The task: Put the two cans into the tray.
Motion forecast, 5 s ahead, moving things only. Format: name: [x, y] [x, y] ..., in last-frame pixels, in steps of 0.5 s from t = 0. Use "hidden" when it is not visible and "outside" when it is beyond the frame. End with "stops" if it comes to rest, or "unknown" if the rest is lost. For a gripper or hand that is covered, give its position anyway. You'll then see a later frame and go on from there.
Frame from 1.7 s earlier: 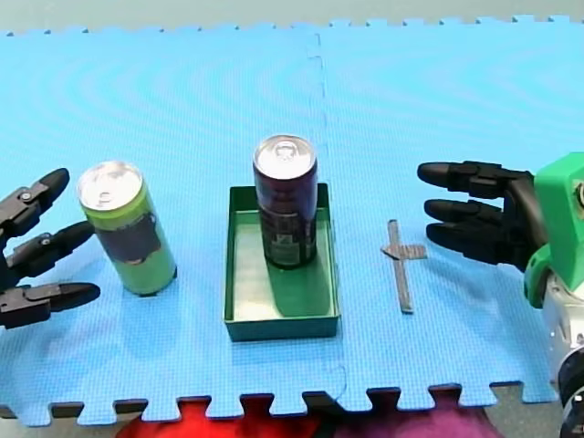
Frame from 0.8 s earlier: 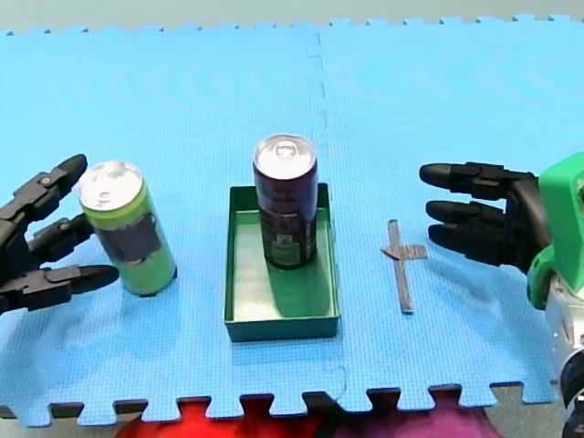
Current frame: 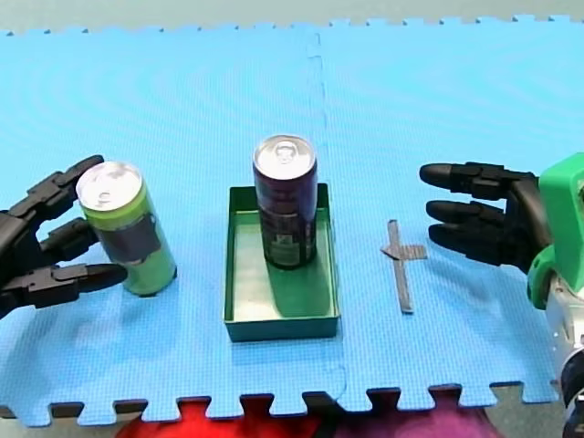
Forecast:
robot's left hand: [117, 231] [117, 231] [117, 227] [121, 223] [126, 220] [133, 222] [137, 221] [138, 221] [142, 222] stops

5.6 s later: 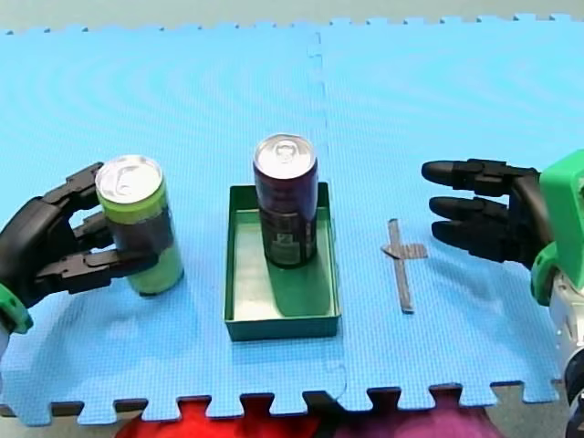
green drink can: [140, 226] [154, 220] [151, 223] [148, 226] [146, 230] [150, 236] [151, 226] [161, 203] [179, 186] [201, 185] [219, 192]
robot's left hand: [152, 217] [178, 213] [174, 211] [172, 222] [175, 228] [180, 235] [186, 228] [194, 190] [218, 178] [231, 186] [254, 194]

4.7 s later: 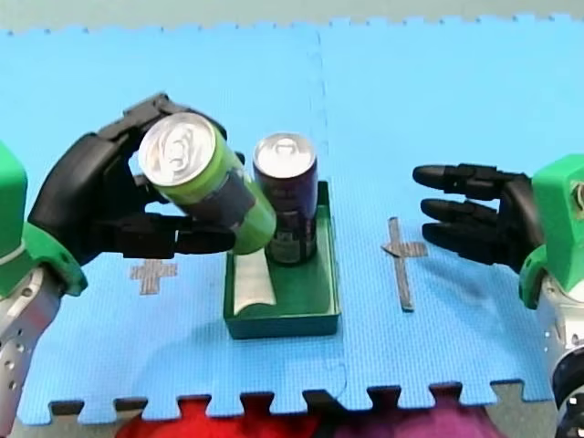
green drink can: [208, 184] [224, 196] [235, 200] [235, 207] [233, 230] [228, 245] [230, 241] [232, 243] [235, 245] [242, 252] [241, 256]
robot's left hand: [242, 185] [256, 195] [266, 200] [267, 205] [260, 246] [262, 250] [261, 240] [260, 239] [265, 246] [269, 253] [267, 259]

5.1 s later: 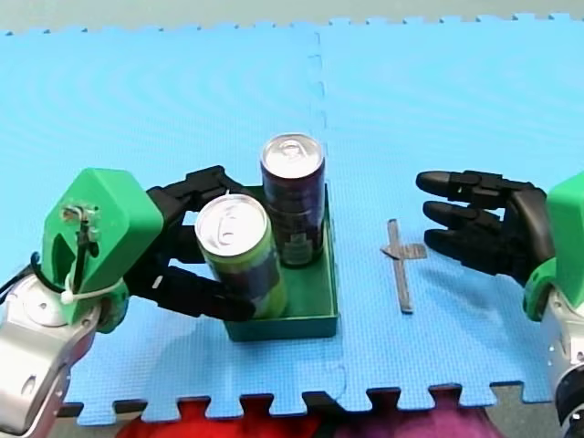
green drink can: [241, 257] [241, 258] [245, 259] [257, 259] [261, 262] [265, 264] [262, 267] [258, 268] stops
robot's left hand: [266, 263] [265, 267] [265, 266] [282, 264] [292, 264] [287, 270] [282, 275] [281, 276] [276, 281] stops

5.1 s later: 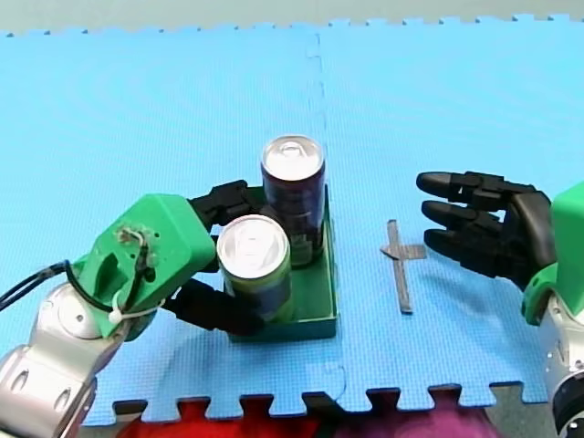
green drink can: [257, 271] [258, 269] [266, 276] [292, 274] [312, 273] [310, 271] [308, 268] [305, 265] stops
robot's left hand: [276, 281] [275, 276] [268, 277] [268, 275] [268, 275] [267, 274] [222, 252] [172, 233] [172, 252] [169, 262] [133, 266]

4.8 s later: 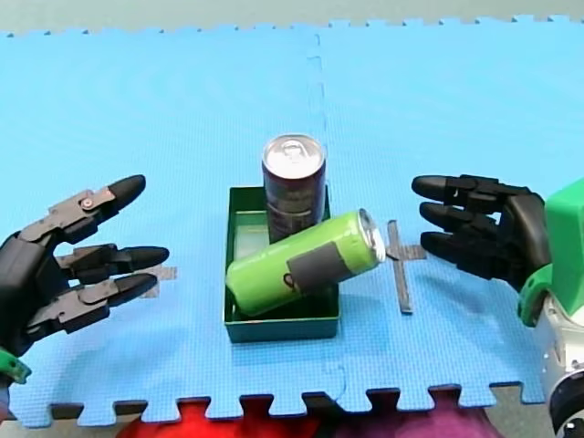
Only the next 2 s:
robot's left hand: [150, 262] [92, 282] [89, 290] [87, 303] [95, 301]
robot's right hand: [418, 215] [428, 218] [431, 222] [427, 227] [424, 230]

